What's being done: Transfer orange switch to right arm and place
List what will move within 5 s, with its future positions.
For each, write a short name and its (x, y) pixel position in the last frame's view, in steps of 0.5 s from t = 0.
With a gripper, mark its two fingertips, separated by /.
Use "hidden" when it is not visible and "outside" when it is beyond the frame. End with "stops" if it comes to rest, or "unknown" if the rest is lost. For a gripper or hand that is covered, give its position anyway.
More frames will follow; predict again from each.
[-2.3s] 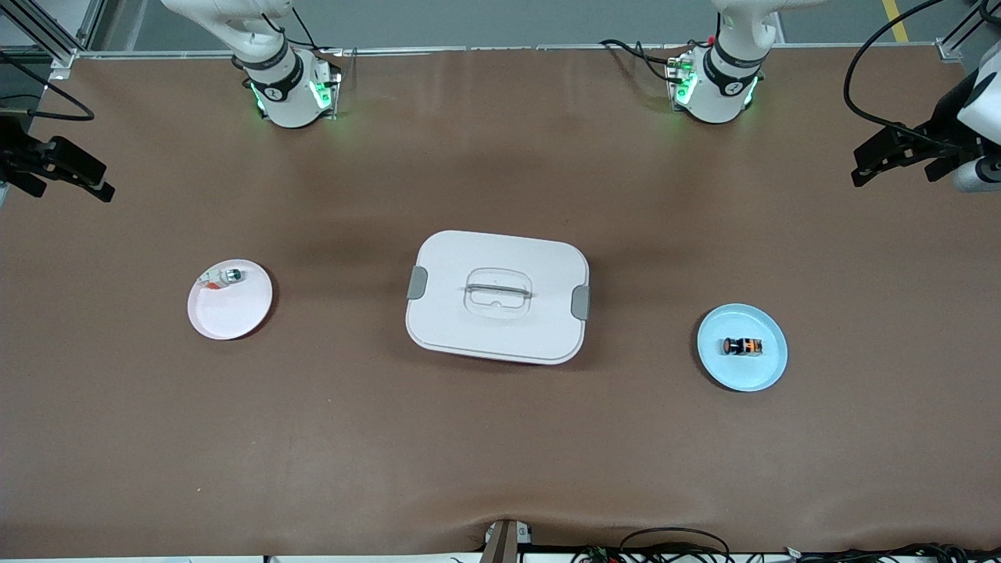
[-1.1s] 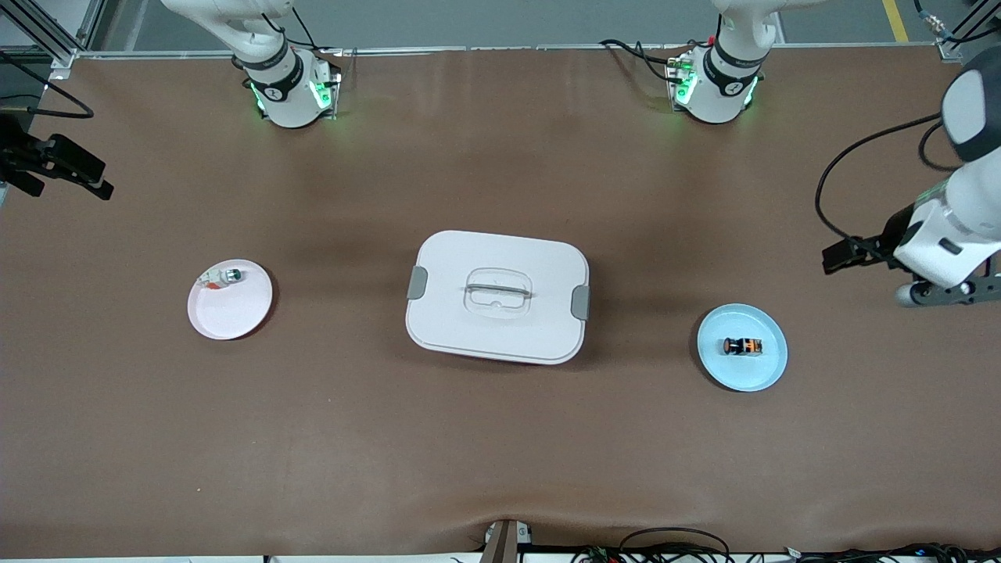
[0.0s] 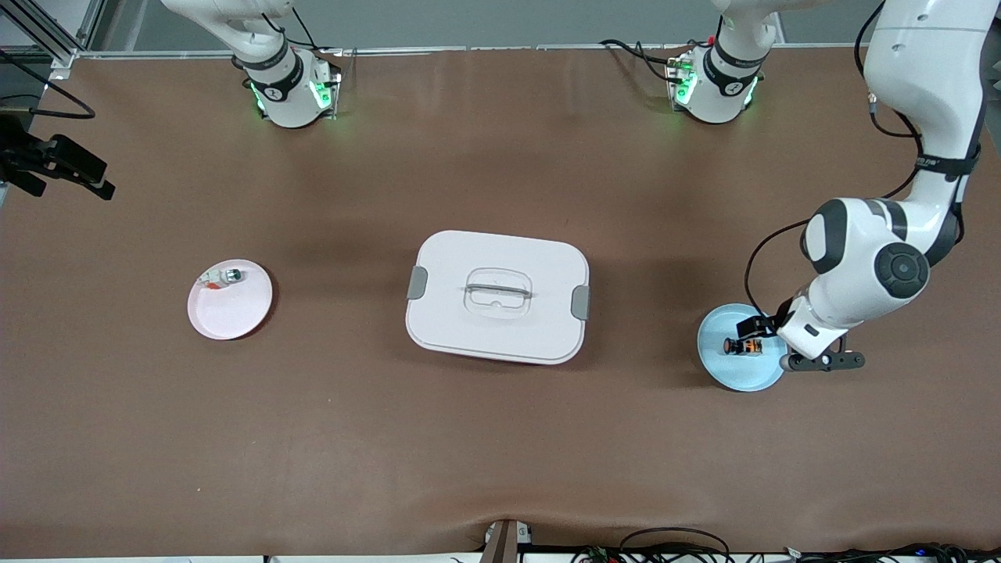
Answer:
orange and black switch: (743, 346) (743, 346) (743, 346) (745, 345) (751, 342) (742, 313) (710, 286) (618, 255) (541, 248) (465, 240) (442, 220)
robot's left gripper: (744, 336)/(788, 334) (731, 342)/(773, 341) (724, 345)/(764, 344) (725, 347)/(761, 346) (742, 347)/(774, 346) (750, 310)/(787, 310) (700, 288)/(736, 280) (606, 258)/(638, 237) (518, 258)/(541, 228) (456, 257)/(467, 221) (432, 243)/(438, 205)
robot's right gripper: (45, 191)/(109, 194) (45, 191)/(109, 194) (45, 191)/(108, 195) (45, 192)/(108, 195) (39, 191)/(102, 196) (31, 189)/(95, 194) (57, 218)/(115, 225) (76, 235)/(130, 242) (91, 240)/(144, 246) (144, 249)/(186, 252) (255, 248)/(284, 244)

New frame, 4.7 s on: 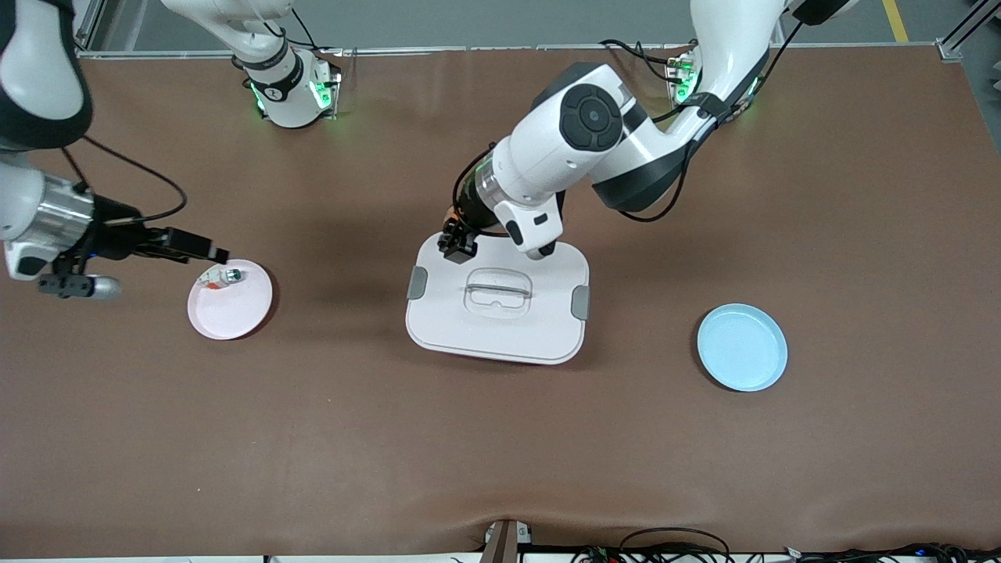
orange and black switch: (452, 228) (439, 219) (436, 221) (435, 221) (435, 221) (437, 223) (438, 224) (441, 227) (449, 232) (441, 244) (407, 255)
robot's left gripper: (444, 249)/(453, 212) (432, 246)/(437, 208) (428, 245)/(434, 207) (427, 244)/(433, 206) (429, 247)/(434, 209) (430, 248)/(436, 210) (431, 250)/(437, 212) (435, 252)/(440, 214) (434, 258)/(441, 207) (457, 271)/(462, 218) (547, 300)/(558, 247)
robot's right gripper: (191, 257)/(227, 258) (288, 240)/(313, 233) (353, 239)/(378, 226) (392, 238)/(418, 227) (413, 228)/(441, 216) (418, 229)/(446, 218) (428, 229)/(450, 220) (441, 228)/(453, 224) (450, 228)/(462, 223) (444, 236)/(458, 227) (402, 255)/(418, 243)

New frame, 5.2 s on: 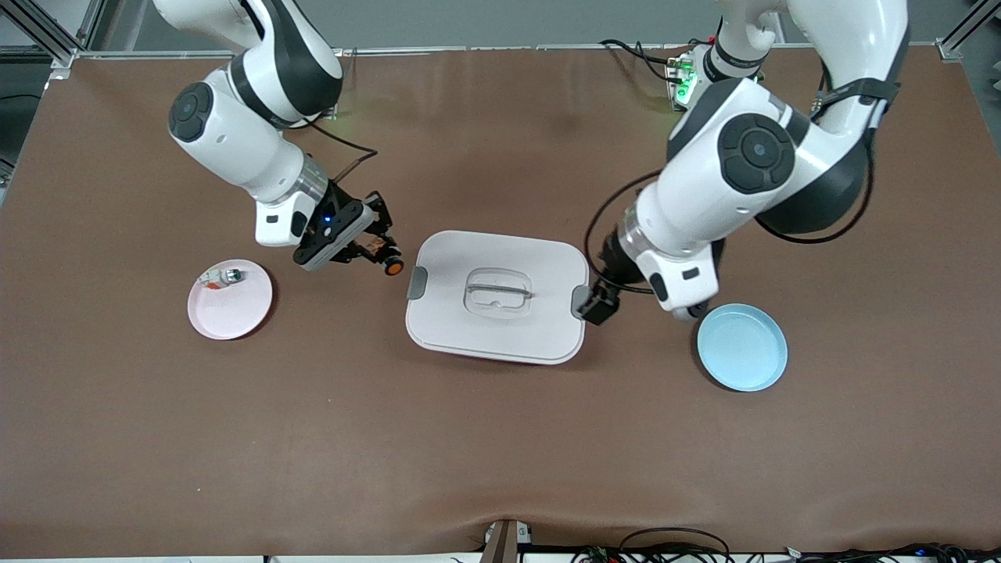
orange and black switch: (386, 260) (331, 267) (275, 274) (237, 279) (227, 283) (231, 292) (238, 301) stops
robot's left gripper: (584, 311)/(604, 261) (696, 328)/(737, 291) (768, 313)/(819, 282) (802, 297)/(857, 267) (824, 282)/(884, 258) (864, 247)/(932, 232) (883, 216)/(952, 207) (868, 210)/(938, 205) stops
robot's right gripper: (374, 259)/(390, 245) (300, 271)/(311, 252) (253, 281)/(258, 261) (225, 290)/(228, 271) (213, 293)/(218, 275) (222, 305)/(228, 289) (226, 309)/(232, 293) (226, 312)/(232, 296) (220, 322)/(231, 294) (217, 319)/(233, 281) (184, 308)/(206, 269)

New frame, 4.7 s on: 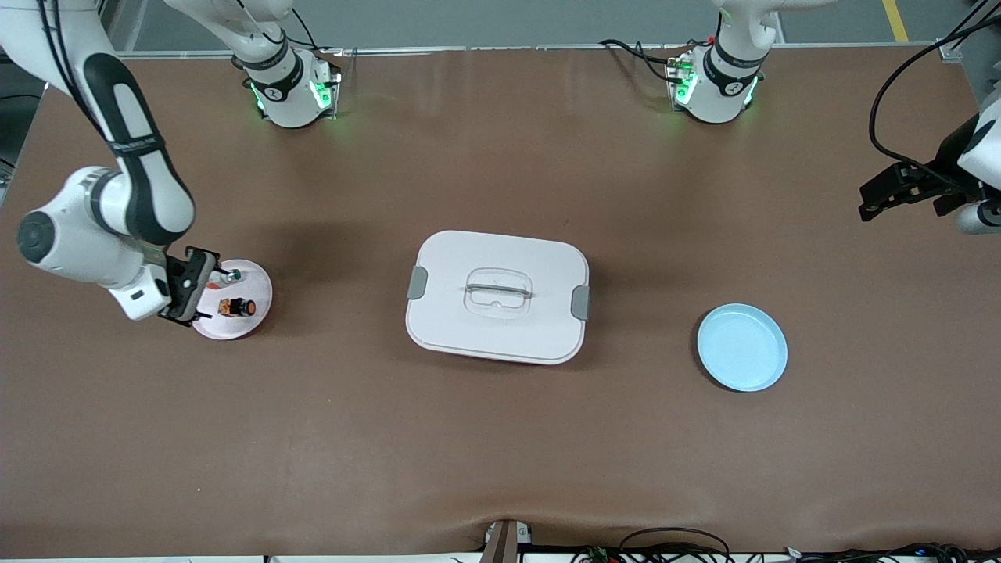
robot's left gripper: (865, 215)/(935, 210) (857, 216)/(927, 212) (855, 212)/(925, 208) (855, 209)/(925, 206) (854, 201)/(925, 199) stops
robot's right gripper: (206, 314)/(222, 274) (173, 301)/(200, 264) (127, 276)/(168, 246) (117, 242)/(168, 226) (115, 226)/(169, 219) (78, 210)/(136, 205) (63, 213)/(126, 208) (35, 204)/(103, 200) (32, 203)/(99, 200) (38, 200)/(102, 197) (50, 189)/(113, 185)

